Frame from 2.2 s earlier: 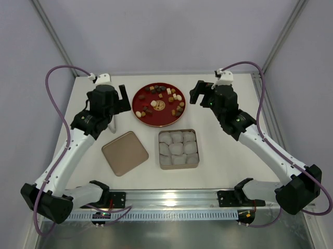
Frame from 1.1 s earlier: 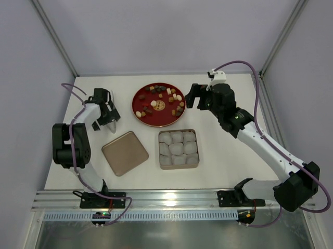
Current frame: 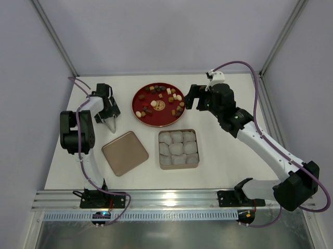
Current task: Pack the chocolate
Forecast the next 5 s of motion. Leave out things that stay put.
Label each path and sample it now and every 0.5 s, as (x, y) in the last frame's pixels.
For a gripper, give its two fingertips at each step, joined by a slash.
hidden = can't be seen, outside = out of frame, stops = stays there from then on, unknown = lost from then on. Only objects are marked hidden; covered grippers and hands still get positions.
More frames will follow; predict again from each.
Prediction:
metal tongs: (109, 113) (110, 113) (111, 113) (111, 113) (109, 112) (108, 104) (111, 100) (129, 98) (144, 99) (148, 101) (149, 103)
robot's left gripper: (103, 122)/(116, 117) (106, 123)/(118, 118) (107, 123)/(118, 119) (109, 122)/(115, 120) (106, 122)/(113, 120) (105, 118)/(113, 116) (106, 112)/(114, 110) (124, 103)/(133, 102) (142, 104)/(149, 104) (145, 108)/(152, 108) (146, 109)/(153, 109)

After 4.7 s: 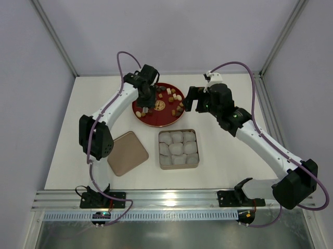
metal tongs: (149, 102) (150, 104) (150, 104) (150, 102) (151, 105) (154, 118) (156, 132) (158, 141) stops
robot's left gripper: (145, 108)/(152, 109) (147, 110)/(153, 110) (148, 109)/(153, 110) (149, 108)/(153, 108) (149, 108)/(154, 108) (152, 116)/(157, 117) (155, 139)/(160, 141) (153, 145)/(158, 146) stops

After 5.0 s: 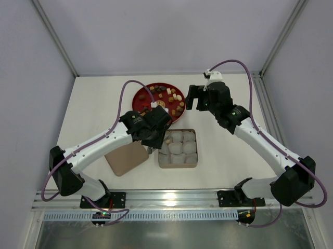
metal tongs: (160, 142) (162, 135) (165, 116) (167, 108) (168, 110) (168, 112) (168, 114) (168, 115) (167, 115) (167, 114) (166, 111)
robot's left gripper: (153, 145)/(160, 147) (156, 140)/(162, 141) (159, 115)/(166, 116) (162, 115)/(168, 117) (165, 117)/(170, 118) (163, 119)/(169, 120) (163, 119)/(168, 120) (162, 120)/(167, 121) (162, 120)/(167, 121) (162, 120)/(166, 121) (162, 117)/(166, 118)

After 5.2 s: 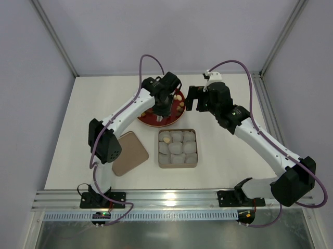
metal tongs: (165, 110) (163, 111) (167, 126) (168, 137) (169, 139) (170, 140) (174, 133) (154, 115) (145, 106) (146, 108) (146, 109)
robot's left gripper: (161, 117)/(165, 118) (159, 116)/(163, 117) (163, 129)/(167, 131) (164, 140)/(168, 142) (165, 142)/(169, 143) (164, 142)/(171, 144) (166, 136)/(173, 138) (146, 118)/(153, 119) (140, 113)/(147, 114) (142, 114)/(148, 115) (142, 116)/(149, 117)

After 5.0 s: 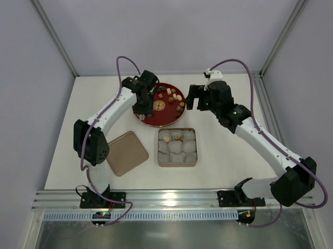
metal tongs: (146, 109) (146, 111) (147, 108) (153, 109) (168, 118) (178, 128) (180, 134) (181, 136) stops
robot's left gripper: (142, 116)/(149, 116) (143, 117)/(149, 118) (145, 115)/(150, 116) (149, 114)/(154, 115) (163, 122)/(168, 123) (174, 132)/(179, 133) (175, 136)/(180, 138) (175, 139)/(180, 141) stops
robot's right gripper: (186, 100)/(204, 99) (186, 100)/(204, 99) (186, 100)/(204, 99) (187, 99)/(206, 98) (193, 97)/(212, 97) (198, 95)/(217, 96) stops

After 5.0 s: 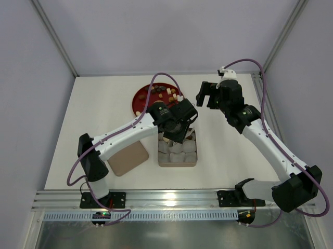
metal tongs: (181, 136) (178, 128) (160, 111) (144, 102) (144, 103) (143, 103) (143, 103) (143, 103) (144, 101) (148, 105) (153, 109)
robot's left gripper: (175, 139)/(181, 142) (175, 134)/(182, 137) (153, 115)/(160, 116) (137, 110)/(144, 111) (137, 111)/(144, 112) (138, 112)/(144, 112) (139, 112)/(144, 113) (140, 112)/(144, 113) (141, 110)/(145, 110) (143, 111)/(147, 111) (149, 114)/(153, 114)

